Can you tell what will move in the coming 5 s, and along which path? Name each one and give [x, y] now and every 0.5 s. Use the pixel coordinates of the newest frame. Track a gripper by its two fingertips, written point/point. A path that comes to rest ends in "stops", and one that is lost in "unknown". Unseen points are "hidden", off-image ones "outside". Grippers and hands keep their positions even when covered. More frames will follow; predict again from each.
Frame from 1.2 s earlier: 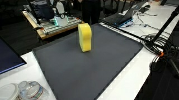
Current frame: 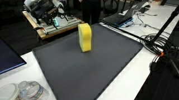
gripper: [57, 29]/[67, 22] [56, 23]/[67, 16] [60, 21]/[70, 12] [78, 25]/[81, 15] [88, 25]/[85, 16] [92, 25]/[86, 16] [95, 23]/[88, 14] [98, 11]/[92, 4] [96, 5]/[94, 0] [87, 2]/[89, 0] [75, 3]/[83, 2]

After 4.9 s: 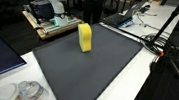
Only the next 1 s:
gripper: [77, 3]/[84, 2] [67, 2]/[77, 1] outside

